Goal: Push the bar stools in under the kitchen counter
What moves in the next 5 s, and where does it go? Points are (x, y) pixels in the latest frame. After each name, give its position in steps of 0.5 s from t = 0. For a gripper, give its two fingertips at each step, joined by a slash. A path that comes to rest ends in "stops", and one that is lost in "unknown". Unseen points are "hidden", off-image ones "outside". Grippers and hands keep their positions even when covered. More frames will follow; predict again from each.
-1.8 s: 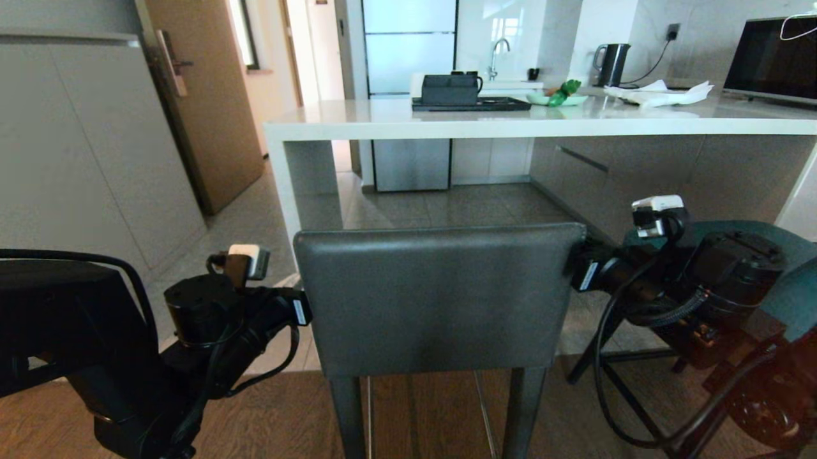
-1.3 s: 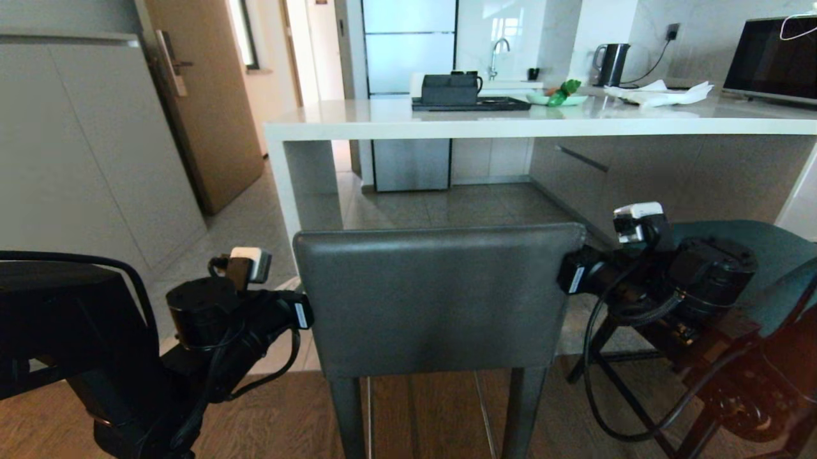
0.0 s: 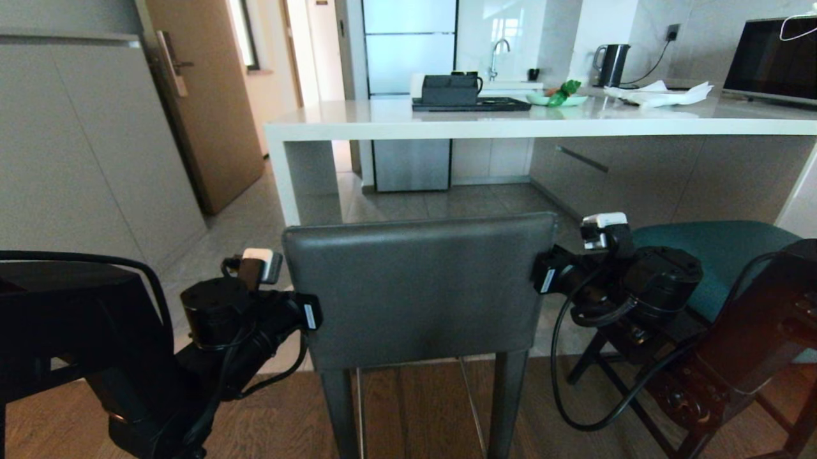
teal leather bar stool: (743, 329) (743, 329) (747, 333) (754, 338) (779, 366) (796, 391) (805, 407) stops
robot's left gripper: (329, 272)/(330, 272) (329, 250)/(331, 250) (326, 256)/(328, 256) (325, 256)/(327, 256) (326, 257)/(328, 257) (327, 257)/(328, 257) (326, 258)/(328, 258) (327, 264)/(328, 264) (324, 262)/(325, 262) (320, 268)/(322, 269) (293, 289)/(295, 290)
robot's right gripper: (535, 228)/(537, 228) (541, 229)/(543, 229) (542, 226)/(543, 226) (541, 226)/(543, 226) (541, 228)/(542, 228) (537, 227)/(539, 226) (537, 229)/(539, 229) (538, 230)/(540, 230) (539, 230)/(541, 229) (549, 231)/(550, 231) (589, 244)/(591, 244)

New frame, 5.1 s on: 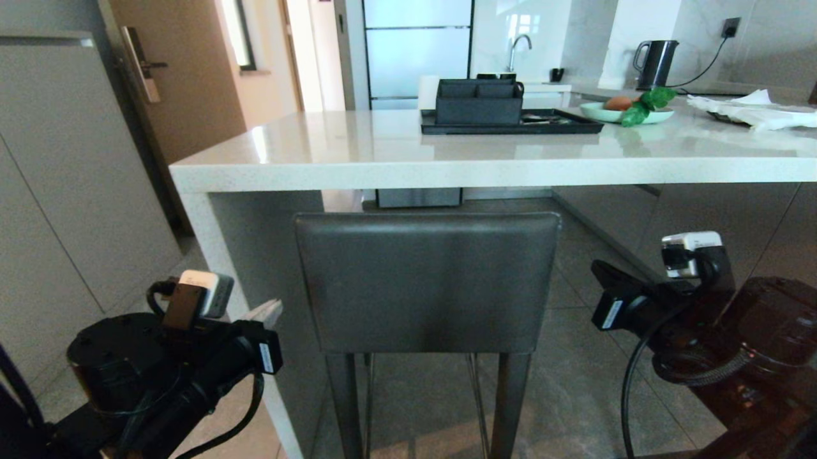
grey leather bar stool: (428, 325) (428, 325) (428, 325) (428, 325) (428, 325) (428, 325) (428, 325) (428, 325) (428, 325) (426, 317) (424, 306)
teal leather bar stool: (807, 411) (807, 411) (807, 411) (807, 411) (807, 411) (807, 411) (807, 411) (807, 411) (807, 411) (802, 404) (795, 394)
robot's left gripper: (289, 292)/(291, 292) (227, 294)/(230, 294) (42, 269)/(46, 269) outside outside outside outside outside outside stops
robot's right gripper: (598, 247)/(600, 247) (700, 259)/(702, 258) outside outside outside outside outside outside stops

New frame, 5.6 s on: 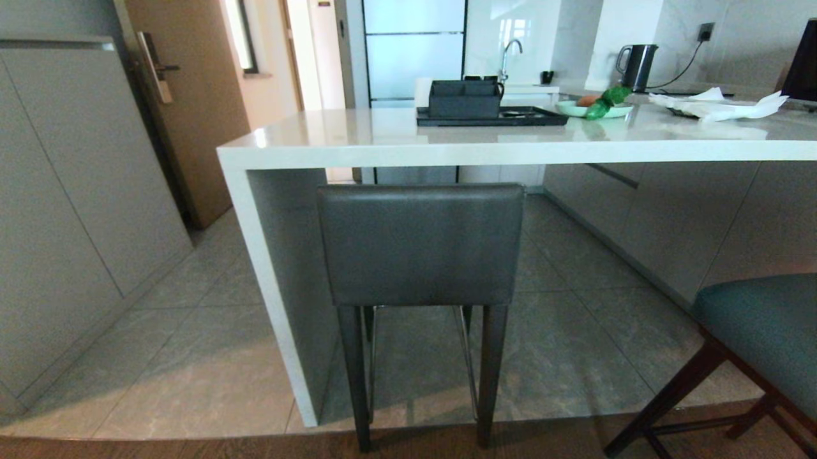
grey leather bar stool: (421, 292) (417, 268) (414, 256) (411, 249) (408, 242) (374, 242) (340, 242) (309, 242) (279, 242) (250, 242) (223, 243)
teal leather bar stool: (786, 382) (770, 359) (758, 345) (747, 337) (737, 329) (714, 328) (692, 328) (664, 327) (631, 326) (580, 326) (523, 326)

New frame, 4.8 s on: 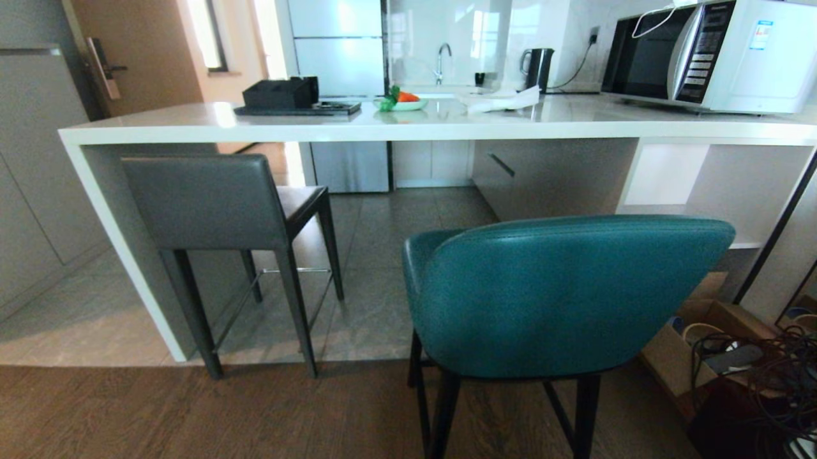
grey leather bar stool: (234, 242) (207, 244) (194, 244) stops
teal leather bar stool: (546, 326) (490, 326) (458, 326) stops
robot's left gripper: outside outside outside outside outside outside (11, 345)/(14, 345) (157, 252)/(160, 252) (239, 253)/(241, 253) (279, 254)/(281, 254) (312, 258)/(314, 258)
robot's right gripper: outside outside outside outside outside outside outside (760, 242)/(763, 242) (666, 226)/(668, 226) (610, 237)/(611, 237) (588, 234)/(590, 234)

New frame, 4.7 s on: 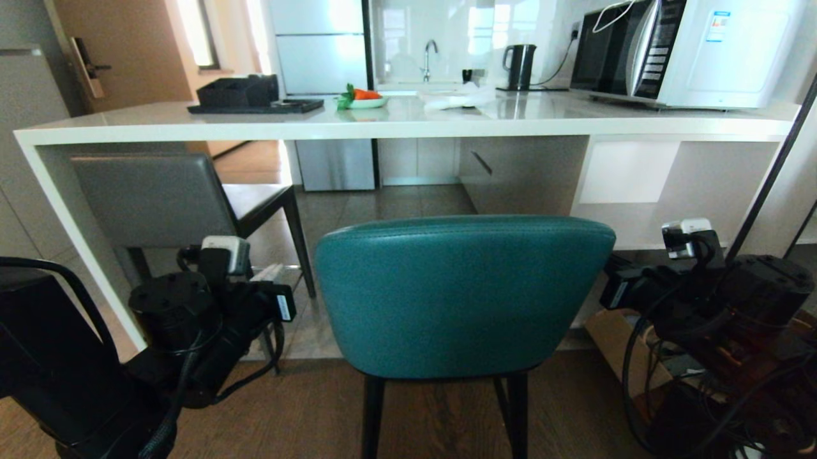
teal leather bar stool: (458, 326) (458, 326) (458, 326) (450, 325) (440, 322) (433, 318) (431, 313) (433, 308) (435, 303) stops
robot's left gripper: (287, 255)/(289, 255) (322, 260)/(324, 260) (334, 258)/(336, 258) (329, 250)/(331, 250) (326, 256)/(328, 256) (331, 268)/(333, 268) (339, 266)/(341, 266) (341, 247)/(343, 248) (340, 245)/(342, 245) (338, 237)/(340, 237) (336, 249)/(338, 249)
robot's right gripper: (600, 237)/(602, 237) (584, 236)/(586, 235) (572, 240)/(574, 239) (562, 242)/(564, 242) (550, 243)/(552, 242) (534, 231)/(535, 230) (533, 220)/(534, 220) (541, 227)/(543, 226) (540, 223)/(542, 222) (537, 223)/(539, 223) (528, 211)/(530, 211)

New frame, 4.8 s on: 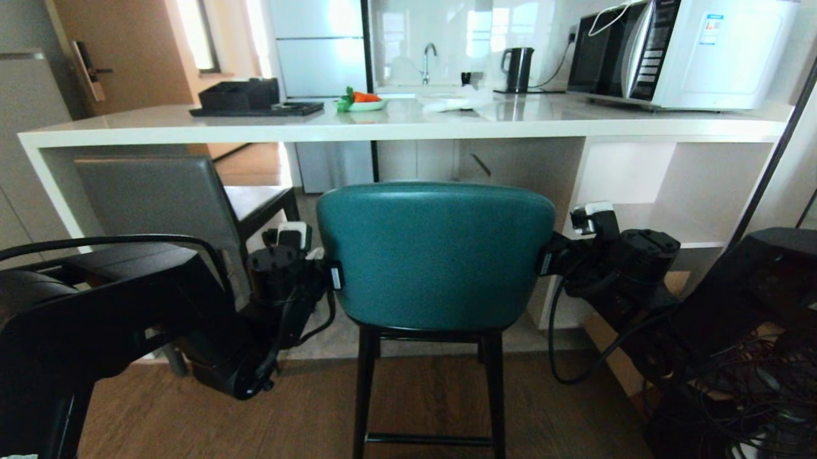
robot's left gripper: (337, 243)/(338, 243) (337, 248)/(339, 248) (339, 238)/(341, 238) (341, 234)/(343, 234) (337, 258)/(339, 258) (329, 270)/(331, 270) (303, 260)/(305, 260) (294, 236)/(296, 236) (323, 215)/(325, 215) (332, 213)/(334, 213) (338, 211)/(339, 211)
robot's right gripper: (533, 217)/(535, 216) (524, 210)/(526, 209) (528, 218)/(530, 217) (528, 221)/(529, 221) (535, 216)/(537, 216) (526, 208)/(527, 208) (536, 222)/(537, 222) (548, 215)/(549, 215) (527, 190)/(529, 190) (526, 195)/(528, 195) (526, 198)/(527, 197)

